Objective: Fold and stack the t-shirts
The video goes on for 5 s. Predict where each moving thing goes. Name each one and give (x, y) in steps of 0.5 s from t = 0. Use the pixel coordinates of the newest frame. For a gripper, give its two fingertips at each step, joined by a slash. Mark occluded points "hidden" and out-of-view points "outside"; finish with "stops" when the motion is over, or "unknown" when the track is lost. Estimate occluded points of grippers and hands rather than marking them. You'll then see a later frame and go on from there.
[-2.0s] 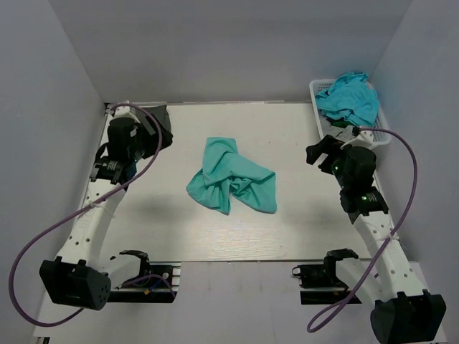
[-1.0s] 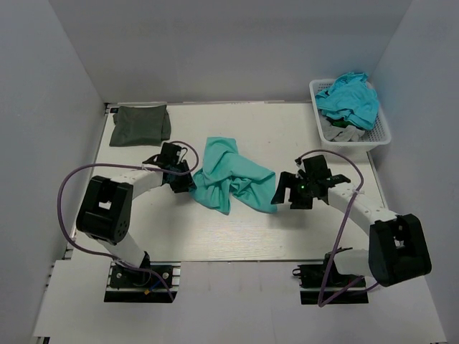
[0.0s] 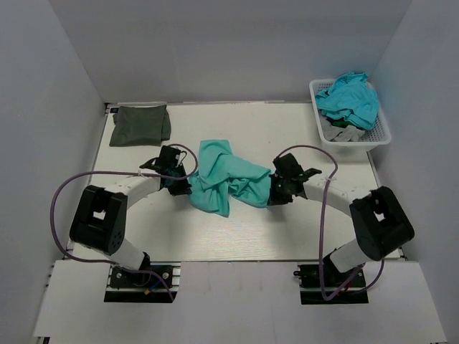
teal t-shirt: (226, 179) (221, 153) (227, 153) (233, 170) (231, 169) (231, 160) (232, 160) (232, 160) (234, 159) stops
robot's left gripper: (191, 191)/(191, 191) (162, 125)/(162, 125) (120, 121)/(120, 121) (145, 120)/(145, 120) (166, 124)/(166, 124) (170, 120)/(186, 110) (158, 145)/(178, 134) (160, 199)/(179, 187) (170, 200)/(170, 200) (175, 163)/(181, 159) (163, 182)/(180, 170)
robot's right gripper: (269, 203)/(269, 203) (319, 130)/(319, 130) (362, 126)/(362, 126) (336, 130)/(336, 130) (317, 130)/(317, 130) (293, 105)/(311, 110) (292, 135)/(314, 140) (287, 180)/(307, 186) (288, 187)/(307, 193) (291, 185)/(305, 190) (292, 183)/(307, 189)

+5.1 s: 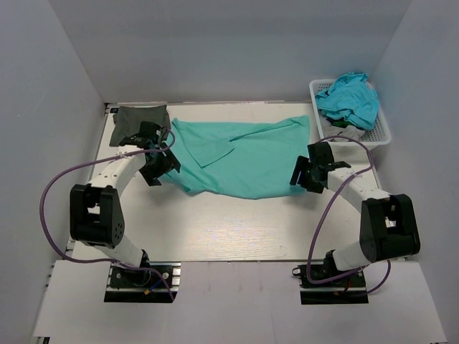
teal t-shirt: (237, 158) (237, 158) (237, 158) (237, 158) (237, 158) (237, 158) (237, 158) (235, 160) (237, 166) (243, 168) (245, 167)
robot's left gripper: (161, 183)/(178, 172) (165, 170)/(177, 165) (165, 168)/(176, 166) (166, 171)/(175, 170) (165, 174)/(174, 173) (171, 178)/(171, 178) (171, 167)/(171, 167) (169, 175)/(169, 175) (169, 186)/(169, 186) (170, 188)/(170, 188) (165, 159)/(165, 159)
robot's right gripper: (292, 183)/(307, 189) (295, 185)/(311, 191) (296, 185)/(312, 190) (296, 186)/(313, 191) (296, 186)/(313, 191) (296, 183)/(313, 189) (295, 184)/(311, 190) (292, 184)/(307, 190) (299, 191)/(301, 192) (308, 196)/(308, 196) (314, 162)/(314, 162)

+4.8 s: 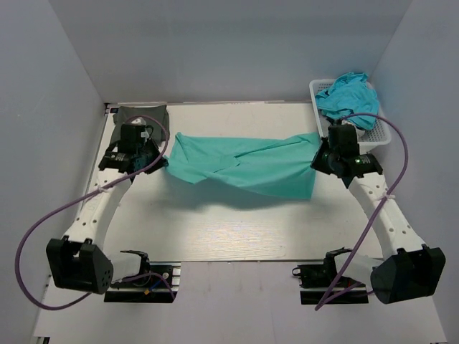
teal t-shirt: (245, 163) (245, 170) (241, 171) (241, 171) (241, 171) (240, 171) (245, 162) (227, 153) (224, 163) (133, 213) (156, 219)
robot's left gripper: (166, 163)/(166, 163) (168, 165)/(168, 165) (171, 169)/(171, 169) (171, 169)/(171, 169) (171, 169)/(171, 169) (170, 169)/(170, 169) (164, 160)/(164, 160) (139, 116)/(139, 116) (95, 105)/(95, 105) (111, 128)/(111, 128) (190, 130)/(190, 130)
robot's right gripper: (314, 164)/(314, 164) (306, 170)/(306, 170) (295, 169)/(307, 173) (296, 182)/(307, 184) (294, 186)/(297, 187) (301, 179)/(301, 179) (319, 165)/(319, 165) (343, 123)/(343, 123) (414, 111)/(414, 111) (414, 131)/(414, 131) (323, 142)/(323, 142)

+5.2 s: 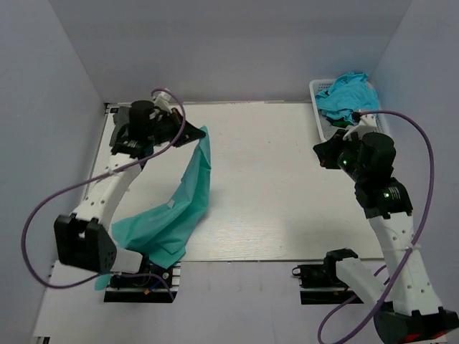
teal t-shirt: (165, 221) (195, 211) (203, 209) (203, 209) (203, 209) (203, 209) (203, 209) (203, 208) (203, 203) stops
robot's left gripper: (205, 134)/(205, 134) (276, 165)/(276, 165) (230, 179)/(252, 178) (170, 205)/(192, 195) (178, 207)/(198, 200) (188, 208)/(190, 207) (190, 204)/(190, 204) (189, 204)/(189, 204) (193, 190)/(193, 190) (193, 182)/(193, 182) (193, 185)/(193, 185)
robot's right gripper: (315, 146)/(315, 146) (311, 148)/(311, 148) (301, 154)/(317, 156) (254, 180)/(267, 174) (239, 188)/(252, 181) (244, 181)/(244, 181) (237, 181)/(243, 179) (240, 182)/(243, 181) (244, 170)/(244, 170) (241, 171)/(249, 168) (246, 178)/(246, 178)

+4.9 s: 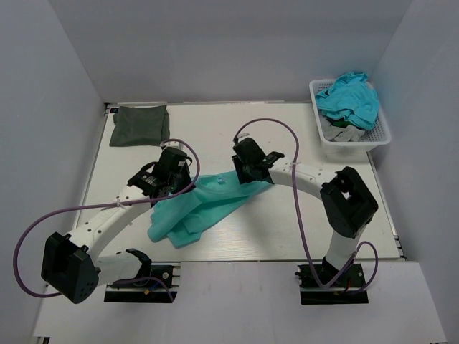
teal t-shirt: (203, 204) (204, 196) (218, 166) (230, 175) (243, 211) (237, 189) (240, 196) (240, 196) (240, 195) (242, 185) (242, 179)
robot's left gripper: (193, 185)/(193, 185) (193, 181)/(193, 181) (177, 129)/(177, 129) (155, 137)/(155, 137) (144, 137)/(144, 137) (207, 115)/(207, 115) (197, 132)/(218, 130) (207, 182)/(227, 179) (208, 200)/(229, 196) (195, 179)/(216, 180) (199, 174)/(221, 174)
robot's right gripper: (241, 178)/(249, 175) (250, 165)/(250, 165) (264, 122)/(264, 122) (313, 122)/(313, 122) (345, 129)/(345, 129) (272, 106)/(272, 106) (262, 128)/(281, 125) (255, 174)/(274, 172) (259, 195)/(278, 196) (274, 185)/(295, 187) (254, 185)/(272, 179)

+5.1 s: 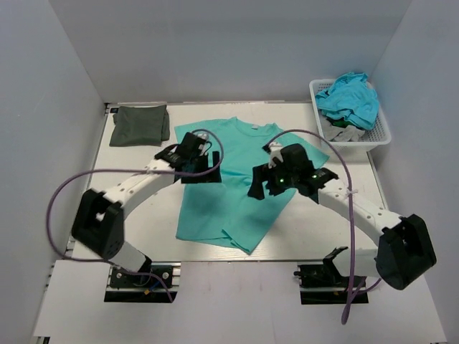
teal t-shirt: (242, 178) (241, 180) (239, 183) (240, 186) (241, 184) (244, 179) (254, 178) (259, 180) stops
robot's left gripper: (198, 182)/(220, 180) (195, 224)/(216, 218) (169, 229)/(191, 220) (170, 216)/(192, 208) (185, 215)/(206, 208) (180, 180)/(201, 175) (176, 142)/(197, 144) (179, 175)/(200, 173) (188, 167)/(209, 164) (185, 165)/(205, 161) (183, 156)/(202, 152)
robot's right gripper: (248, 194)/(265, 187) (242, 236)/(257, 228) (251, 236)/(269, 234) (269, 233)/(291, 230) (253, 195)/(274, 194) (265, 180)/(285, 183) (268, 213)/(288, 215) (260, 176)/(281, 177) (221, 225)/(233, 213) (225, 245)/(236, 230) (229, 248)/(240, 233)

